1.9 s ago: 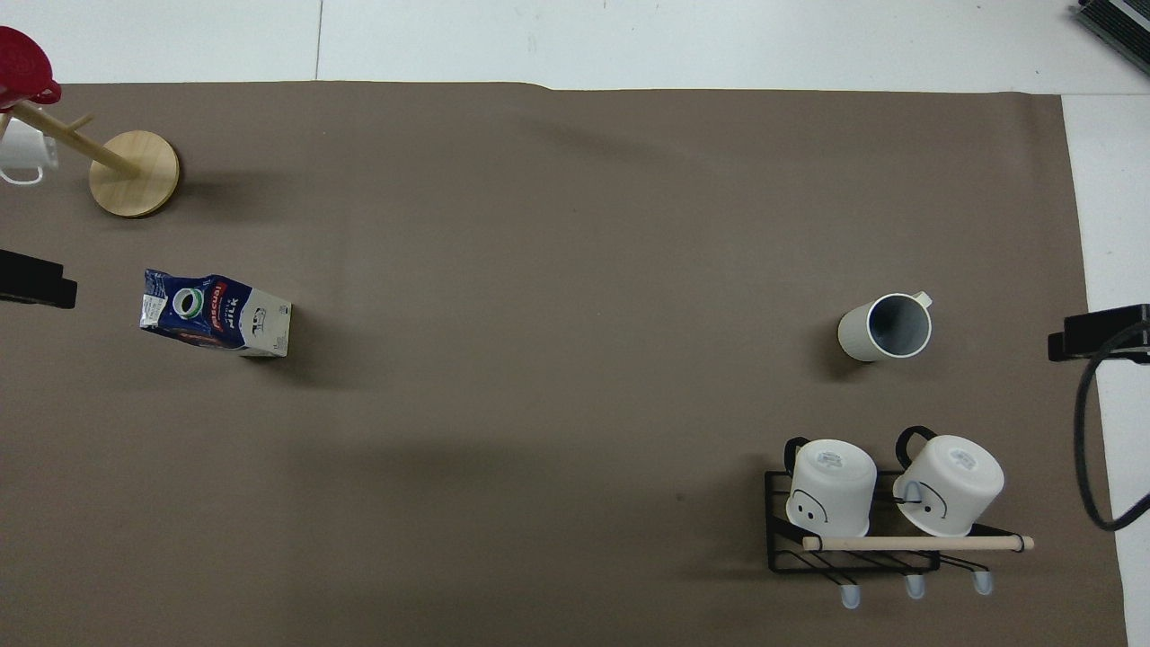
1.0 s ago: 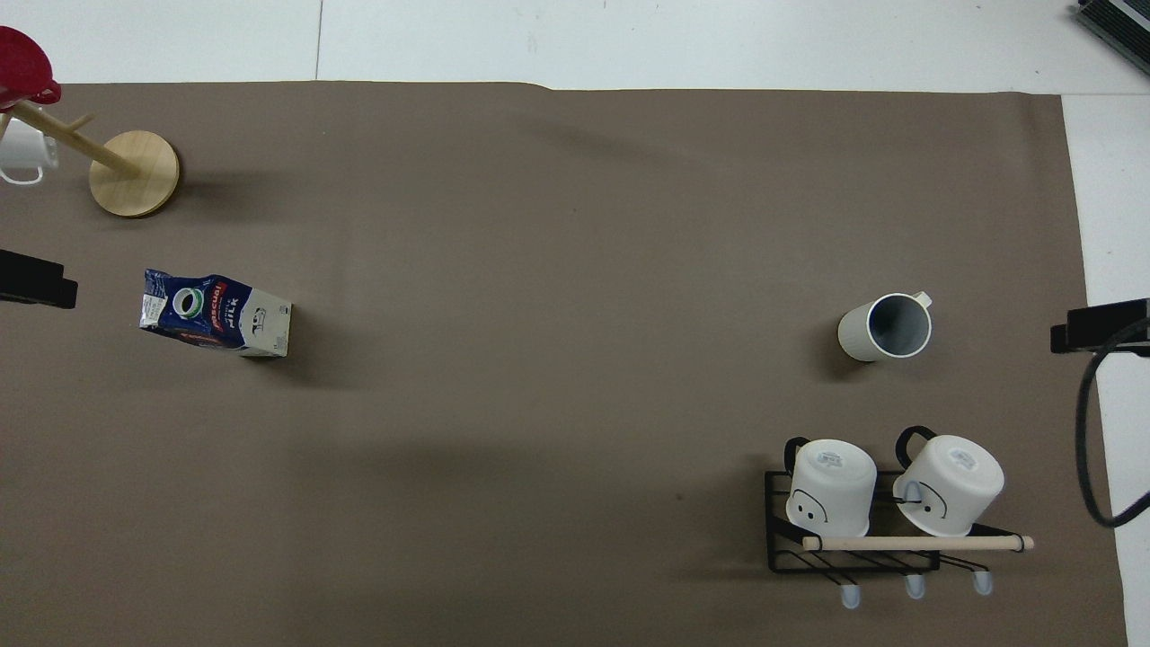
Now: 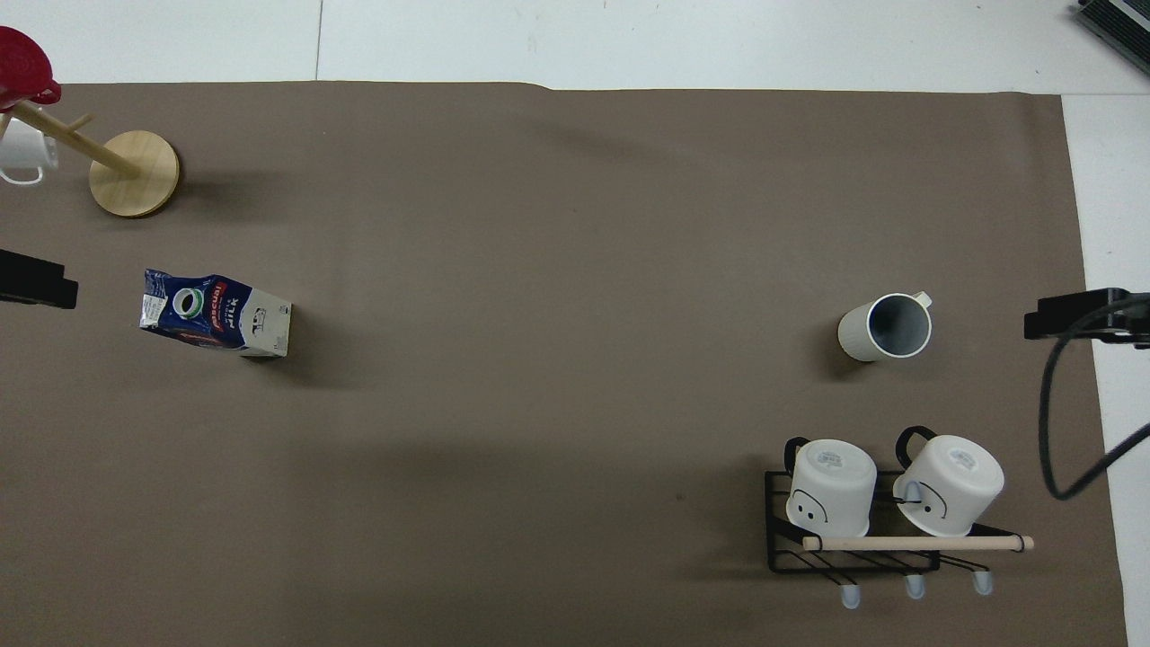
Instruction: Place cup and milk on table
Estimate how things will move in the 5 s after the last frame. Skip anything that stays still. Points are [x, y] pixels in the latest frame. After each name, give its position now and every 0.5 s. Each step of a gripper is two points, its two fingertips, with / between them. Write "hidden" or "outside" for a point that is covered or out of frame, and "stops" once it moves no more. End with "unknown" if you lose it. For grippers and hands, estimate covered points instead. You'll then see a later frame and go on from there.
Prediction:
white cup with grey interior: [886, 327] [886, 327] [886, 327] [886, 327] [886, 327] [886, 327] [886, 327] [886, 324] [893, 303] [787, 316] [704, 334]
robot's right gripper: [1129, 331]/[1027, 323] [1027, 317]/[939, 310] [937, 316]/[864, 311] [907, 327]/[840, 323] [891, 325]/[827, 321] [884, 324]/[828, 321] [855, 323]/[851, 323] [858, 314]/[855, 314] [850, 289]/[847, 288] [767, 301]/[763, 300] [669, 327]/[666, 326]

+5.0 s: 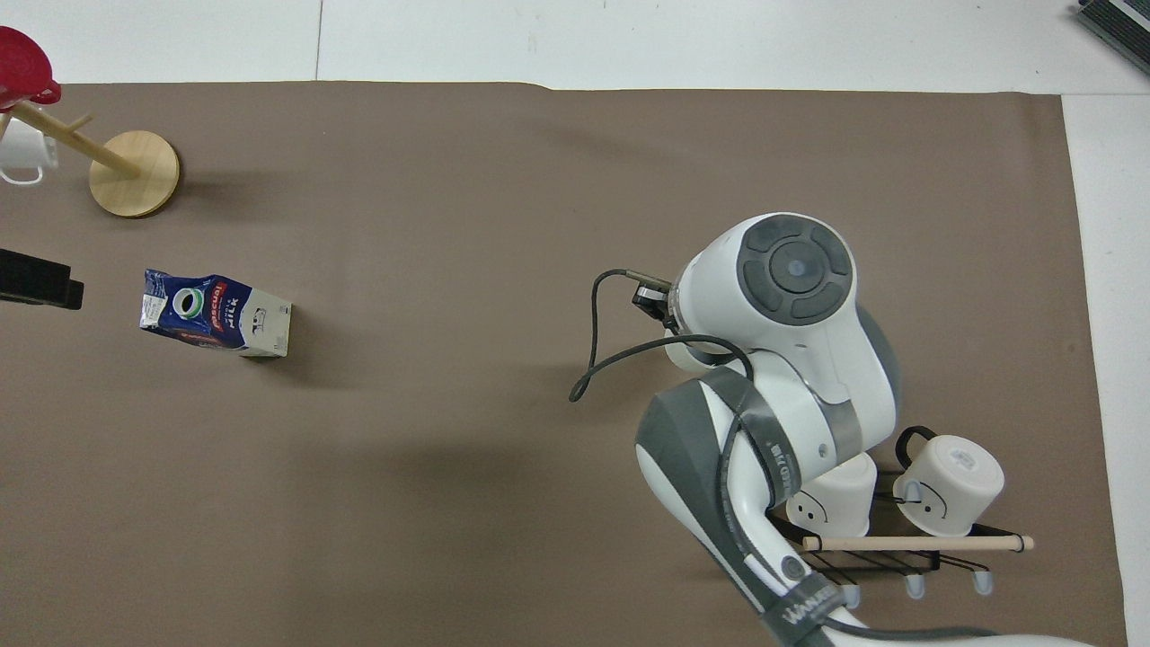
white cup with grey interior: [701, 334] hidden hidden hidden hidden hidden [604, 347] stops
blue and white milk carton: [216, 315] [216, 315] [216, 315] [216, 315] [216, 315] [216, 315] [216, 315] [216, 315] [215, 312] [246, 306] [380, 315]
robot's left gripper: [70, 294]/outside [70, 294]/outside [73, 297]/outside [96, 292]/outside [135, 285]/[37, 282] [174, 277]/[86, 275] [210, 275]/[130, 272] [222, 294]/[145, 292] [220, 302]/[165, 299] [235, 290]/[185, 285] [404, 311]/[353, 308]
robot's right gripper: [665, 329]/[662, 327] [604, 341]/[601, 340] [583, 344]/[581, 343] [581, 338]/[578, 337] [590, 342]/[569, 333] [620, 334]/[555, 309] [686, 325]/[611, 304] [832, 298]/[747, 285] [966, 326]/[873, 317] [1070, 344]/[977, 335] [1137, 341]/[1038, 329]

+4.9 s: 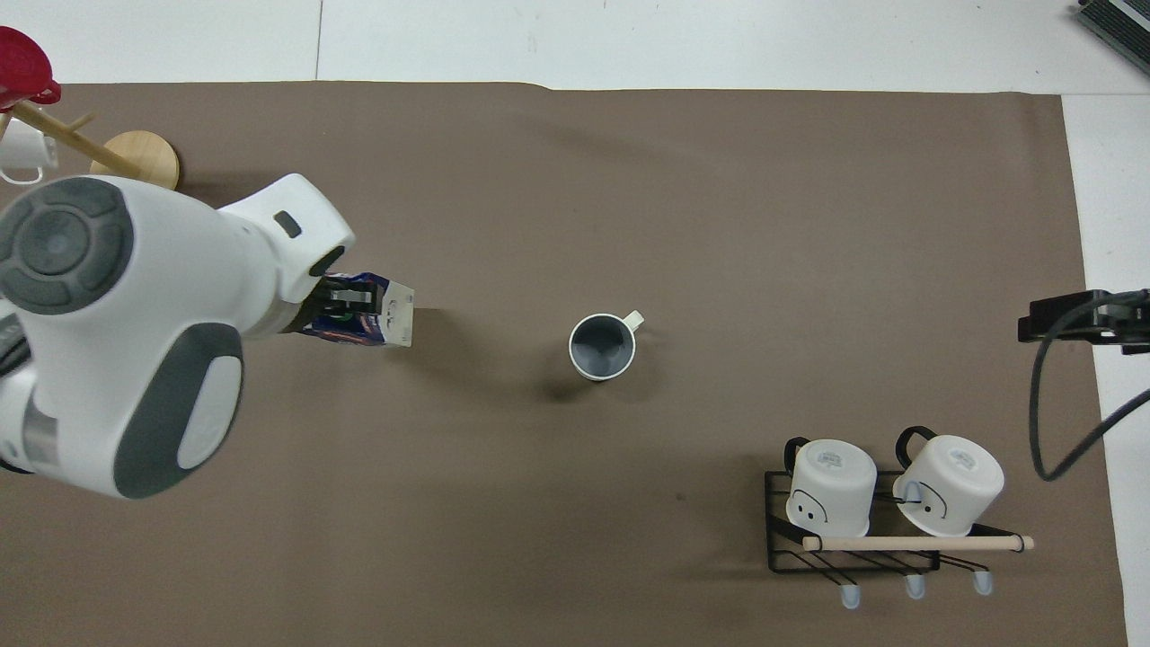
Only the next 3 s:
blue and white milk carton: [352, 309] [468, 334] [515, 334] stops
robot's left gripper: [367, 301]/[316, 297] [496, 331]/[446, 330] [530, 326]/[476, 326] [537, 318]/[461, 318] [433, 314]/[346, 318] [278, 287]/[187, 284] [83, 288]/outside
robot's right gripper: [1120, 341]/[1024, 330] outside/[1060, 342] outside/[1062, 356] stops

